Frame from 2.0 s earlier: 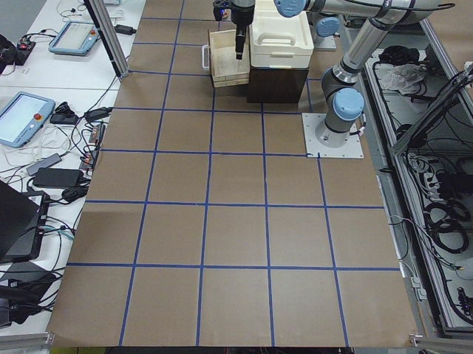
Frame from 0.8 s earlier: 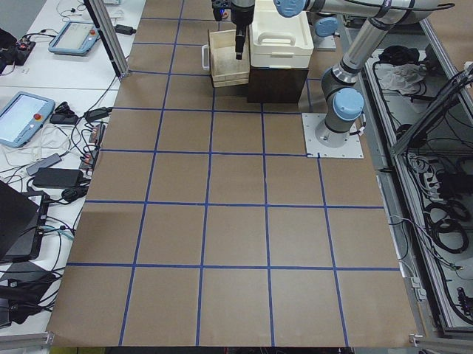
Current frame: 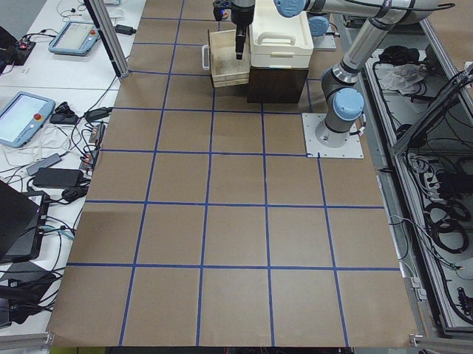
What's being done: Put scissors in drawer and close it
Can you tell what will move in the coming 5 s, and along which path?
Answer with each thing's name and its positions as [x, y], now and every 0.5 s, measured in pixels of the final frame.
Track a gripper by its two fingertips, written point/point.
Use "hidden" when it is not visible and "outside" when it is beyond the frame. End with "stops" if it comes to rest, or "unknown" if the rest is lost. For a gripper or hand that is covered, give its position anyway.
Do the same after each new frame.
robot's right gripper: outside outside outside outside [230, 4]/[217, 2] [230, 8]/[217, 7] [229, 8]/[216, 6] [229, 9]/[215, 8] [229, 11]/[216, 9] [227, 11]/[218, 10] [225, 9]/[220, 9]

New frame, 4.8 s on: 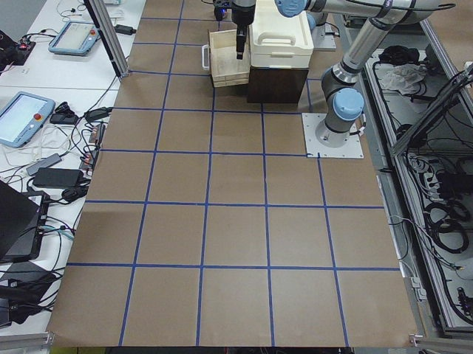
orange-handled scissors: hidden hidden hidden [199, 2] [205, 10] [211, 24] [218, 43] [222, 48] [224, 51] [227, 53] [228, 56]
robot's right gripper: [225, 11]/[220, 10] [222, 5]/[218, 4] outside outside [211, 5]/[205, 3] [221, 26]/[215, 24] [225, 44]/[219, 42] [226, 46]/[220, 45] [229, 50]/[222, 49] [232, 52]/[226, 51] [234, 50]/[221, 48]

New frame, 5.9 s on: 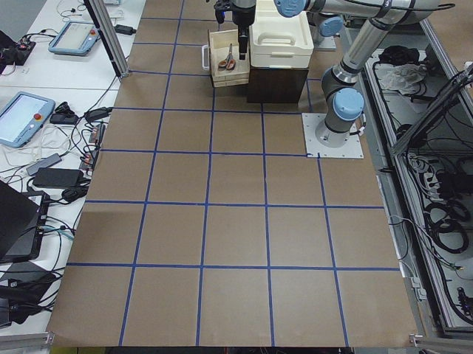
orange-handled scissors: [228, 60] [228, 60] [228, 60] [228, 60] [228, 60] [228, 60] [228, 60] [228, 60] [231, 60] [236, 59] [240, 58]
wooden drawer with white handle: [229, 58] [229, 58] [229, 58] [229, 58] [229, 58] [229, 58] [229, 58] [229, 58] [233, 57] [238, 56] [245, 55]
robot's left gripper: [242, 60]/[242, 45] [234, 63]/[233, 48] [214, 60]/[215, 46] [201, 54]/[200, 40] [195, 58]/[194, 45] [196, 66]/[195, 54] [196, 69]/[197, 58] [197, 69]/[197, 57] [202, 70]/[202, 58] [211, 65]/[210, 53] [225, 63]/[224, 51]
robot's right gripper: [224, 10]/[209, 2] outside outside stops

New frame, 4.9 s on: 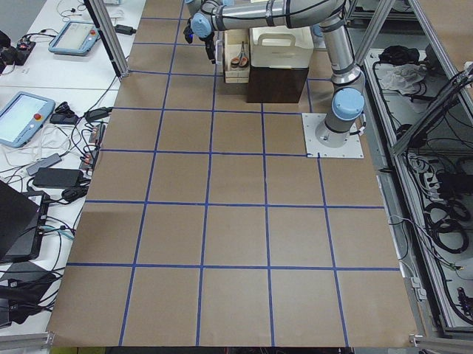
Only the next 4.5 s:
wooden drawer with white handle: [242, 55] [256, 55] [265, 55] stops
robot's left gripper: [222, 62]/[221, 51] [236, 67]/[235, 56] [242, 65]/[240, 54] [234, 63]/[233, 51] [214, 57]/[216, 44] [214, 41]/[218, 28] [229, 47]/[231, 33] [228, 51]/[229, 35] [225, 51]/[226, 35] [220, 50]/[222, 35]

